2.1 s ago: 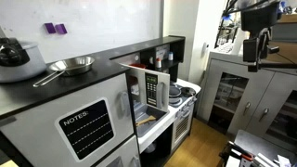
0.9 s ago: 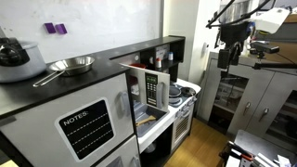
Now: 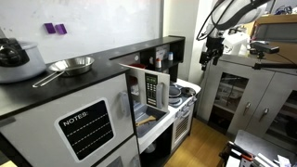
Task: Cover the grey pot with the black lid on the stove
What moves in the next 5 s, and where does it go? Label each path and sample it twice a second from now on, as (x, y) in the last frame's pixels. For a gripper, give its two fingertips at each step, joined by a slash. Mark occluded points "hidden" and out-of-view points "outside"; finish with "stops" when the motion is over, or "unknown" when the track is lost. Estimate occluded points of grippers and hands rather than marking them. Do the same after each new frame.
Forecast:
gripper: (214, 64)/(204, 69) (213, 64)/(203, 69) (211, 65)/(201, 70) (200, 70)/(190, 74) (198, 74)/(189, 77) (200, 75)/(190, 78) (199, 76)/(189, 79) (197, 81)/(189, 86) (196, 82)/(189, 86) (192, 84)/(185, 88) (192, 86)/(185, 90)

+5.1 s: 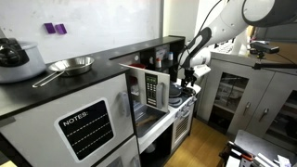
black pot lid: (188, 91) (187, 91) (187, 91) (191, 89) (195, 86) (194, 86) (191, 88) (185, 88) (179, 88) (174, 88) (173, 88)
gripper: (192, 86)/(185, 91) (188, 88)/(185, 90) (188, 88)/(185, 90) (192, 85)/(189, 87) (197, 82)/(194, 84) (196, 82)/(194, 84) (191, 83)/(190, 86) (184, 82)/(183, 85) (177, 84)/(176, 86) (174, 84)/(172, 86) (173, 84)/(171, 87)

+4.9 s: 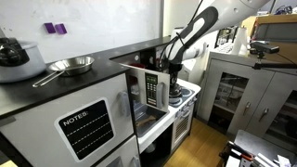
gripper: (173, 84)/(171, 87) (172, 85)/(170, 87) (172, 85)/(171, 87) (172, 86)/(171, 88) (172, 86)/(170, 88) (173, 86)/(171, 89) (174, 86)/(172, 89) (176, 84)/(173, 90) (182, 82)/(178, 88) (188, 79)/(184, 86) (204, 80)/(198, 86)

